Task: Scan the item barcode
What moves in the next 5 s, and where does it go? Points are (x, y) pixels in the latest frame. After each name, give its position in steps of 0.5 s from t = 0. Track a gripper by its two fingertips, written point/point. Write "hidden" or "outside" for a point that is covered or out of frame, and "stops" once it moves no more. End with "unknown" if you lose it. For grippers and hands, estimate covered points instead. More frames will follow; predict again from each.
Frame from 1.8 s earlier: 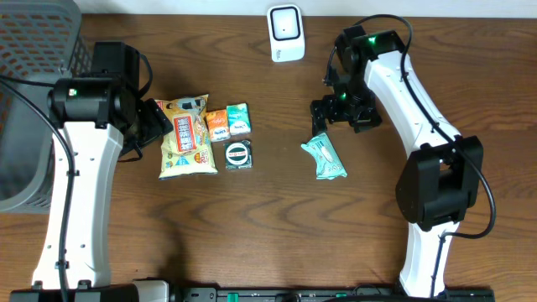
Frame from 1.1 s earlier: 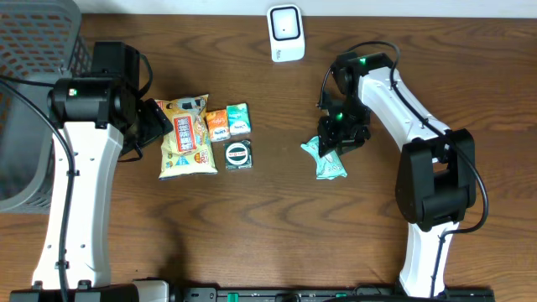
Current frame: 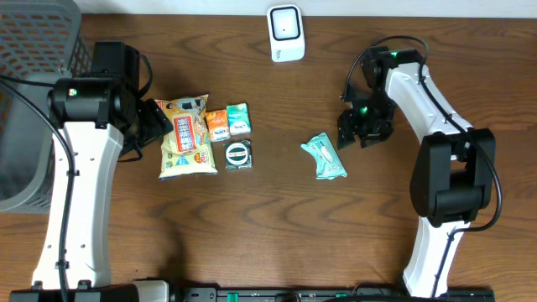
mint green wipes packet: (325, 157) (325, 157) (324, 157) (322, 156) (319, 154) (313, 150) (305, 126) (297, 70) (288, 15) (289, 20) (286, 15)
robot's right gripper: (339, 147)/(359, 146) (334, 171)/(351, 171) (326, 172)/(342, 172) (322, 162)/(335, 162) (317, 157)/(326, 157) (314, 158)/(314, 158) (309, 128)/(309, 128) (299, 34)/(299, 34) (292, 14)/(292, 15) (291, 21)/(291, 21) (285, 17)/(285, 17)

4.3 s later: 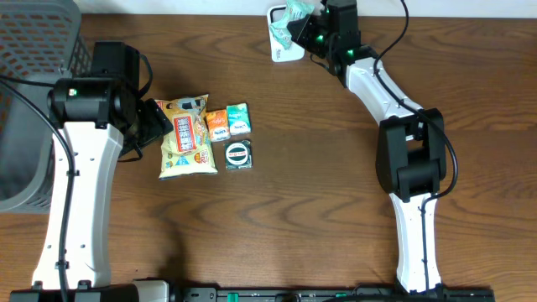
mint green wipes packet: (289, 22) (287, 17) (294, 13) (394, 36) (481, 92) (507, 115) (519, 130) (529, 141) stops
teal tissue pack: (238, 119) (238, 119) (238, 119) (238, 119) (238, 119) (238, 119) (238, 119) (238, 119) (238, 120) (254, 126) (290, 131)
robot's right gripper: (291, 27)/(291, 27) (284, 17)/(285, 17) (296, 15)/(296, 15) (402, 35)/(402, 35) (502, 89)/(503, 90) (514, 102)/outside (442, 83)/(458, 94) (318, 74)/(337, 76) (237, 99)/(254, 100) (245, 119)/(252, 120) (317, 118)/(329, 117)

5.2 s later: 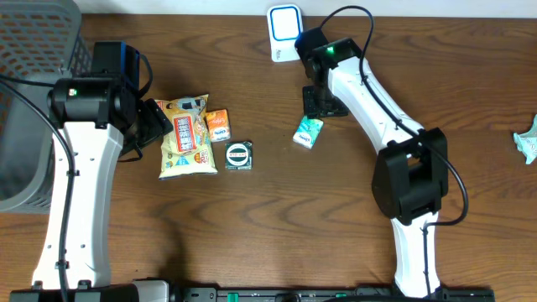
teal tissue pack: (308, 132) (308, 132) (308, 132) (308, 132) (308, 132) (308, 132) (308, 132) (308, 132) (308, 132) (308, 136) (315, 144)
robot's right gripper: (315, 116)/(333, 114) (303, 127)/(316, 126) (290, 131)/(307, 130) (279, 131)/(302, 131) (281, 131)/(304, 132) (283, 132)/(304, 132) (280, 131)/(303, 131) (285, 129)/(308, 129) (289, 130)/(310, 130) (298, 136)/(311, 136) (309, 137)/(309, 137)

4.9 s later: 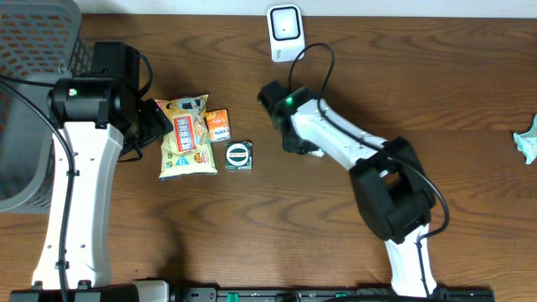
teal tissue pack: (315, 143) (317, 148) (320, 153) (321, 155) (321, 155) (320, 156) (316, 152) (309, 129) (310, 125) (311, 110) (305, 73)
robot's right gripper: (313, 143)/(313, 143) (300, 131)/(300, 131) (321, 159)/(326, 161) (338, 147)/(362, 160) (323, 142)/(345, 148) (320, 153)/(329, 155) (315, 156)/(315, 156) (311, 124)/(311, 124) (311, 121)/(311, 121) (317, 143)/(317, 143) (308, 54)/(308, 54)

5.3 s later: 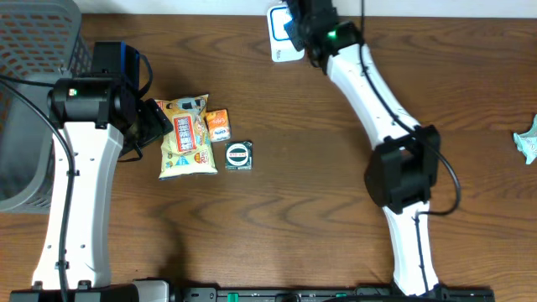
teal tissue pack: (294, 30) hidden hidden hidden (505, 123) (489, 160) (487, 159) (487, 159) (487, 157) (484, 145) (484, 143)
robot's right gripper: (302, 16)/(302, 16) (282, 25)/(282, 25) (298, 22)/(298, 22) (460, 36)/(460, 36) (527, 119)/(529, 121) (506, 110)/(530, 125) (447, 116)/(447, 116) (479, 147)/(479, 147) (492, 176)/(492, 176) (496, 151)/(496, 151) (485, 123)/(485, 124)

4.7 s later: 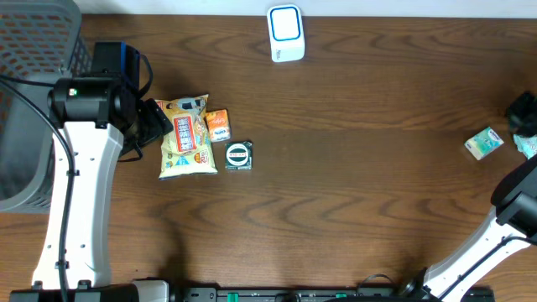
teal tissue pack: (484, 143) (484, 143) (500, 148) stops
orange tissue pack: (217, 125) (217, 125) (217, 125) (217, 125) (217, 125) (217, 125) (216, 128) (231, 124) (275, 102) (306, 77) (312, 93)
robot's right gripper: (514, 126)/(517, 128) (468, 136)/(468, 136) (489, 150)/(489, 150) (494, 135)/(499, 138) (369, 64)/(384, 73) (238, 79)/(258, 77) (214, 121)/(233, 119) (225, 132)/(225, 132) (284, 93)/(284, 93) (308, 78)/(308, 78) (315, 99)/(315, 99)

